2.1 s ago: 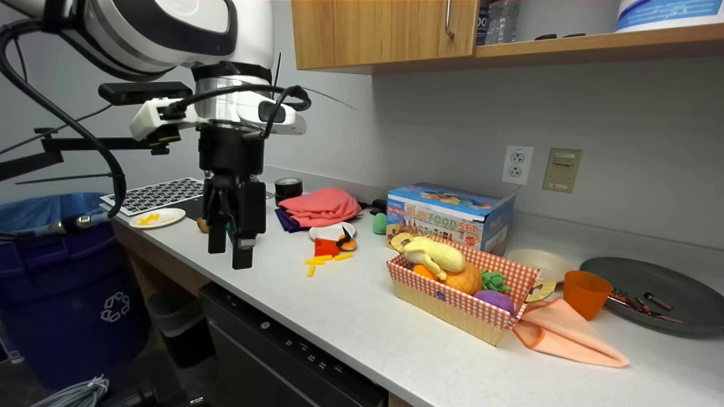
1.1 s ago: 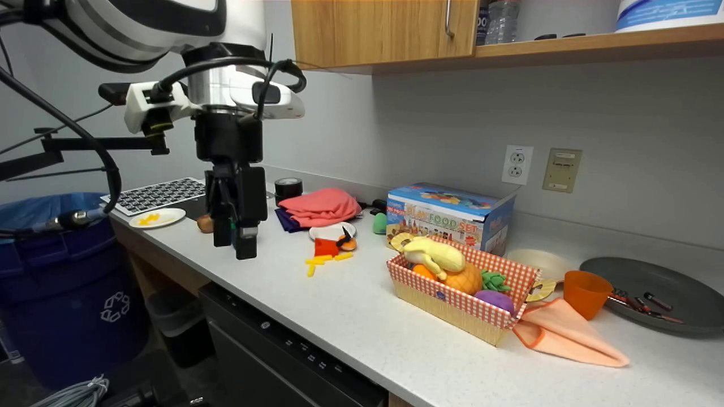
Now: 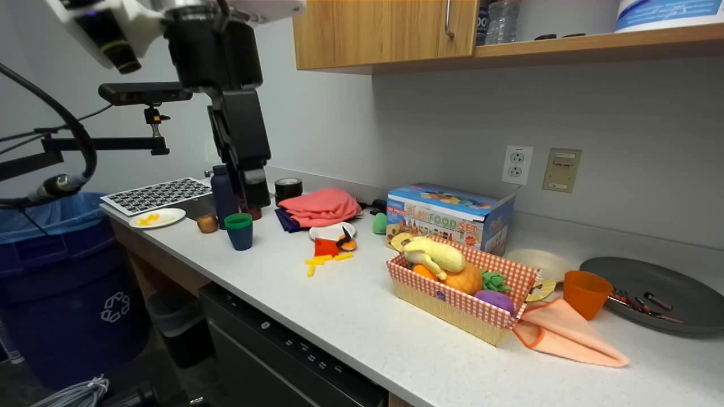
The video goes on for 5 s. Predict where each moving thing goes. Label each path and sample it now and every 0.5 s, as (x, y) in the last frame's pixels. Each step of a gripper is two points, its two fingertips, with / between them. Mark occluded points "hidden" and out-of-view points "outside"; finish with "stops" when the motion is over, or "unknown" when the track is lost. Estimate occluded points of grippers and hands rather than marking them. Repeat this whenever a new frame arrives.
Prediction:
gripper: (259, 207)/(244, 195) (258, 202)/(245, 189) (260, 197)/(247, 184) (297, 101)/(286, 99) (347, 25)/(329, 44) (354, 24)/(334, 44) outside outside outside outside outside

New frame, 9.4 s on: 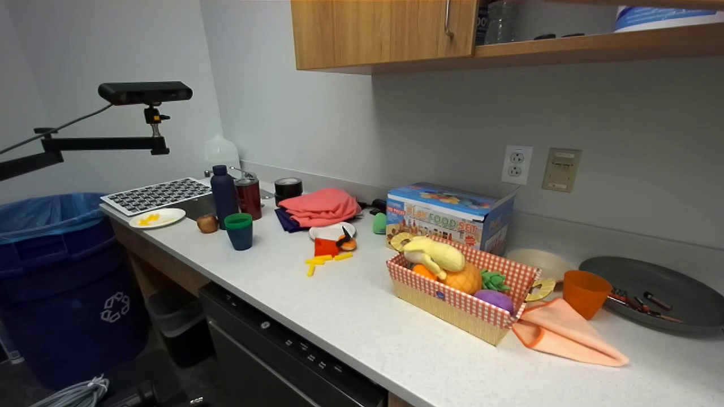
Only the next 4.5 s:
wooden cabinet door: (654, 3) (612, 9) (611, 9) (599, 13) (584, 18) (589, 22) stops

